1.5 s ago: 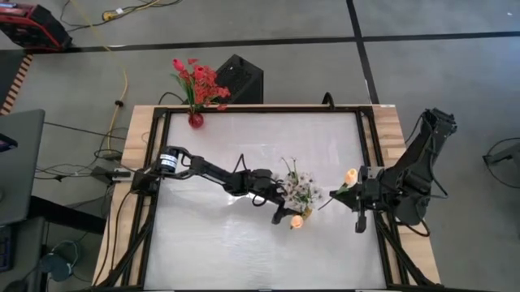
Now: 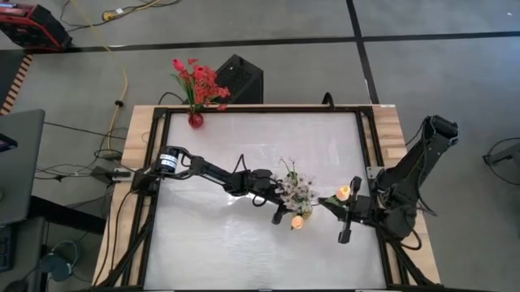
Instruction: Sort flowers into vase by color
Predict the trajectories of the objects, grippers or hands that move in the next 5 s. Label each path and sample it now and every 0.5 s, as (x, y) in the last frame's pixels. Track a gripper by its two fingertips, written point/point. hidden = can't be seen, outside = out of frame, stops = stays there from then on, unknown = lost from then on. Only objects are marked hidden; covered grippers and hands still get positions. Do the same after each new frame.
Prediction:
peach rose with green stem: (336, 198) (333, 186) (322, 184) (313, 186) (314, 195) (324, 205) stops
peach rose with green stem: (297, 221) (311, 219) (316, 222) (318, 223) (313, 225) stops
robot's left gripper: (308, 204)/(306, 211) (308, 204)/(306, 211) (308, 204)/(306, 211) (308, 204)/(306, 211) (308, 204)/(305, 212) (308, 204)/(305, 212) (308, 204)/(305, 212) (300, 198)/(295, 211) (259, 176)/(256, 189) (236, 148)/(238, 162) (220, 133)/(224, 146)
robot's right gripper: (319, 200)/(319, 199) (318, 191)/(318, 190) (312, 194)/(312, 193) (306, 195)/(306, 194) (306, 201)/(308, 196) (317, 209)/(319, 196) (328, 215)/(328, 202) (329, 213)/(329, 201) (333, 210)/(335, 199) (330, 185)/(332, 175) (315, 143)/(316, 141)

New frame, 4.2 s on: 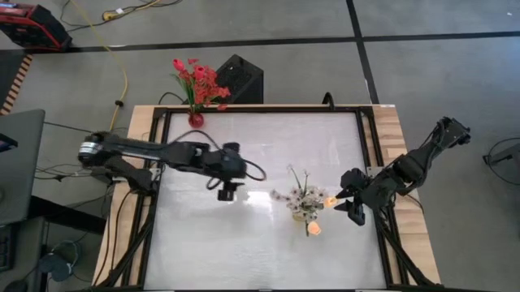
robot's left gripper: (246, 168)/(244, 181) (230, 141)/(233, 154) (214, 134)/(219, 146) (204, 139)/(208, 150) (202, 145)/(205, 155) (203, 150)/(206, 161) stops
robot's right gripper: (334, 208)/(336, 197) (326, 166)/(328, 158) (311, 140)/(311, 139) (319, 151)/(319, 151) (322, 164)/(322, 164) (320, 169)/(320, 168) stops

